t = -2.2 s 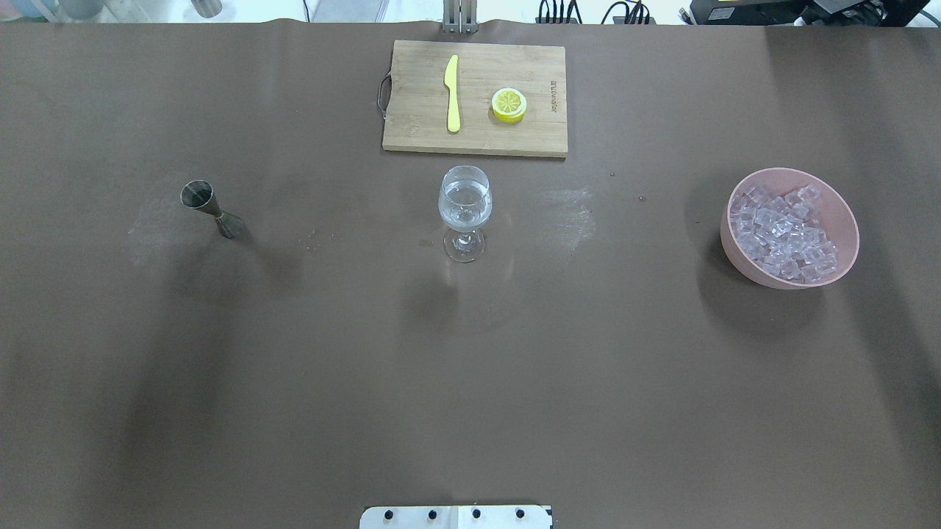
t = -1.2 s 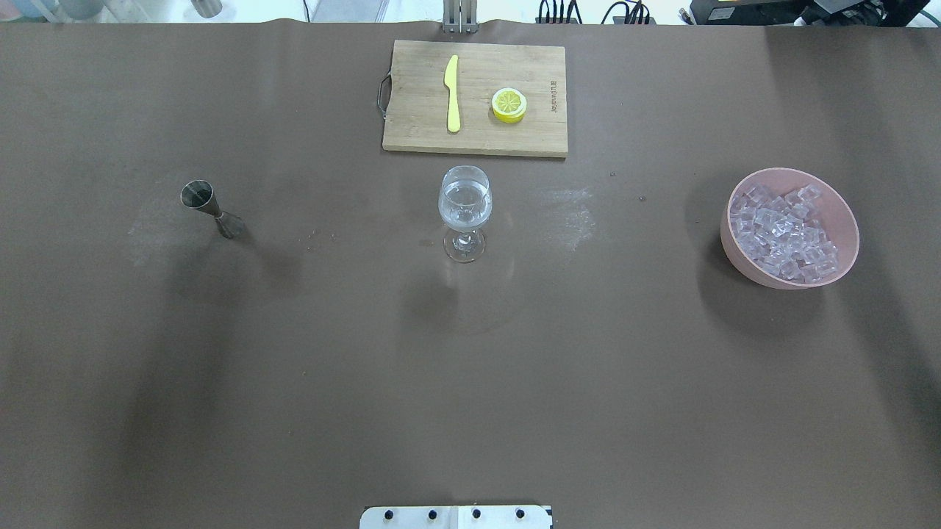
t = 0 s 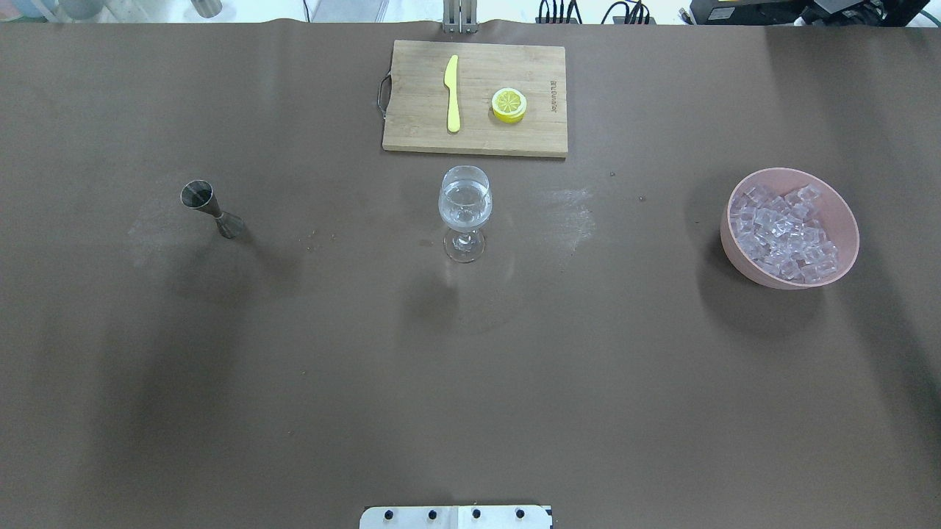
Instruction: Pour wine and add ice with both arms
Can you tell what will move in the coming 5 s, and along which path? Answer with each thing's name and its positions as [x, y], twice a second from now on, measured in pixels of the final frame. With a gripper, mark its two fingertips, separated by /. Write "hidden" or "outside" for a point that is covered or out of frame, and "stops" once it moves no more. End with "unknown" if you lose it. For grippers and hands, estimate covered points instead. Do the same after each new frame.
robot's left gripper: outside outside outside [15, 102]/[71, 115] [130, 151]/[192, 155] [136, 167]/[201, 159] [146, 177]/[206, 162] [159, 181]/[216, 165] [163, 189]/[220, 174] [169, 194]/[225, 180] [184, 196]/[239, 183]

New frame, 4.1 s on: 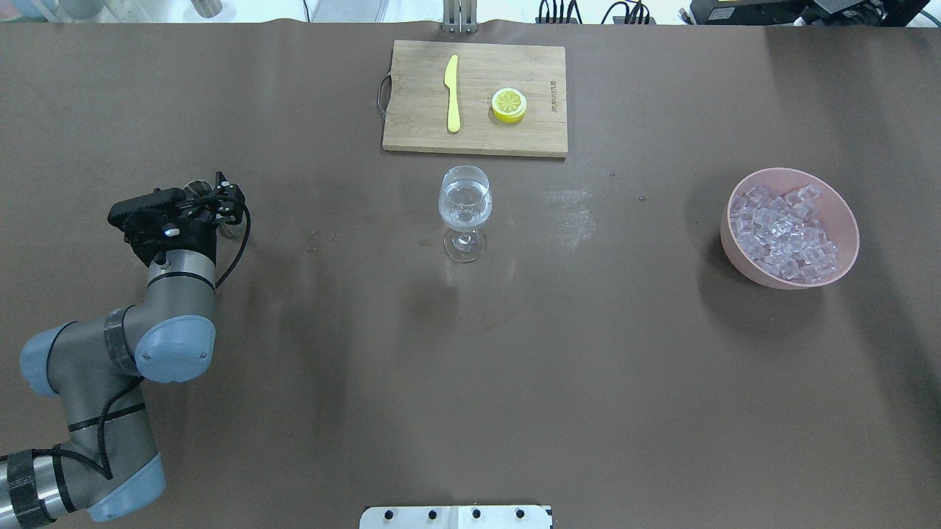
steel jigger: [212, 209] [212, 209] [212, 209] [212, 209] [212, 209] [212, 209] [210, 208] [208, 207] [226, 200] [260, 196] [313, 207]
robot's left gripper: [163, 190]/[220, 176] [173, 194]/[229, 180] [184, 196]/[238, 183] [190, 197]/[233, 186] [198, 195]/[226, 189] [199, 201]/[227, 195] [202, 204]/[226, 199] [207, 203]/[219, 200] [231, 194]/[243, 191] [271, 190]/[284, 190] [316, 199]/[329, 204]

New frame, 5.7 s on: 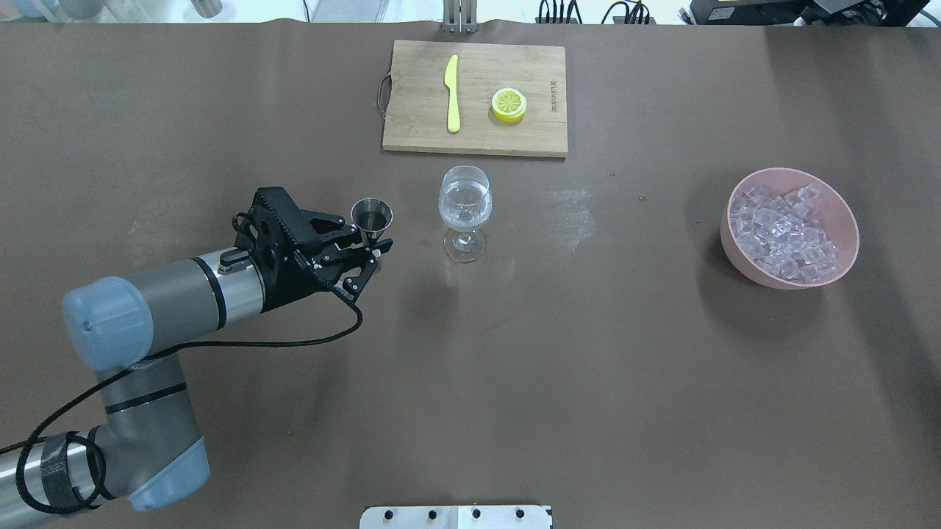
steel jigger: [370, 234] [365, 224] [372, 210] [392, 203] [406, 198] [411, 196] [413, 195] [414, 193] [414, 190] [414, 183] [416, 177]
robot's left gripper: [382, 231]/[391, 243] [375, 223]/[383, 234] [380, 213]/[388, 224] [398, 209]/[406, 220] [412, 206]/[420, 218] [411, 206]/[419, 218] [411, 203]/[419, 216] [410, 194]/[417, 207] [405, 186]/[411, 199] [402, 173]/[408, 187] [399, 162]/[405, 177]

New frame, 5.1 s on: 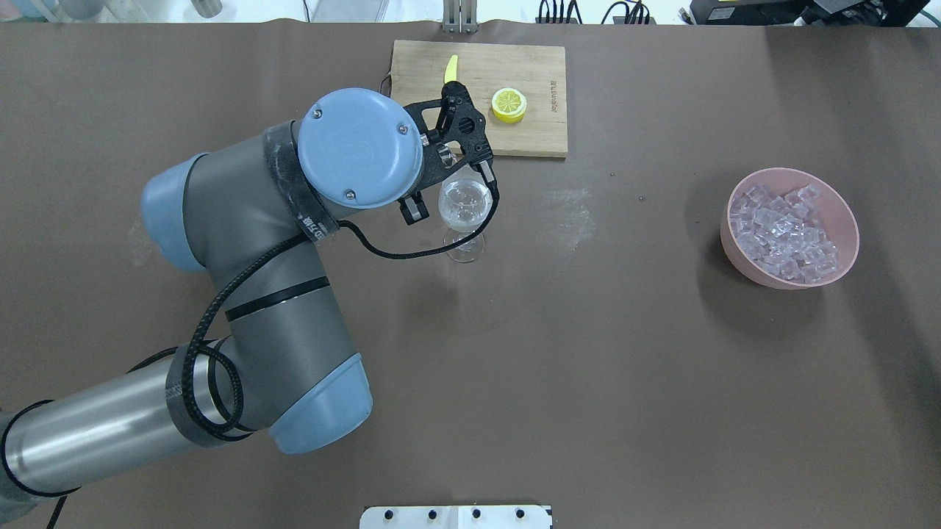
steel jigger: [416, 176] [418, 177] [418, 178] hidden [412, 176] [412, 176] [417, 176] [432, 174] [398, 163] [352, 164] [309, 164]
robot's left gripper: [399, 162]/[405, 177] [400, 164]/[405, 179] [401, 165]/[405, 180] [401, 163]/[404, 179] [403, 167]/[405, 183] [407, 169]/[409, 185] [419, 170]/[421, 186] [438, 176]/[444, 191] [398, 159]/[407, 173] [353, 162]/[364, 173] [318, 178]/[331, 183]

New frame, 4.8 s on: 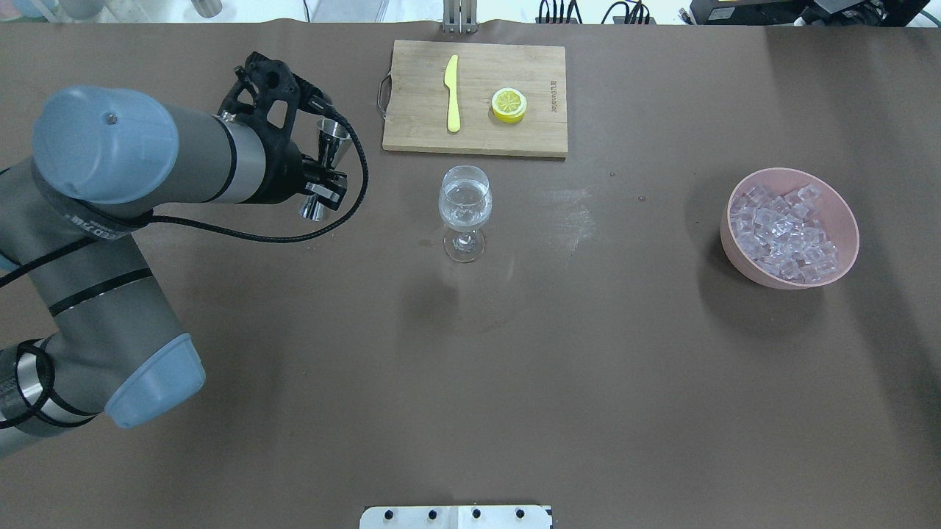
steel jigger: [325, 169] [289, 157] [254, 154] [226, 158] [202, 163] [181, 170] [179, 179] [178, 186] [178, 189] [184, 194] [186, 201]
robot's left gripper: [330, 172]/[342, 180] [299, 168]/[312, 168] [263, 151]/[276, 147] [221, 154]/[235, 150] [194, 164]/[207, 160] [175, 174]/[188, 169] [178, 177]/[190, 172] [177, 181]/[189, 177] [175, 183]/[187, 179] [174, 186]/[191, 180] [155, 197]/[209, 180]

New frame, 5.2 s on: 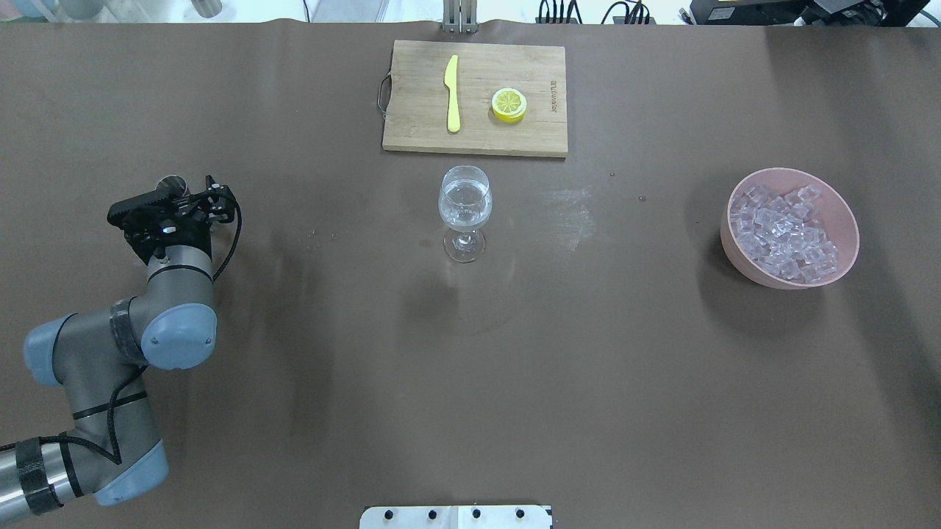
robot's left gripper: [155, 196]/[210, 180] [146, 187]/[205, 177] [131, 171]/[196, 168] [132, 171]/[196, 182] [48, 136]/[116, 161] outside outside outside outside outside outside
robot's right gripper: outside outside outside outside outside outside outside outside [842, 185]/[907, 186] [803, 208]/[867, 203] [784, 209]/[843, 203]

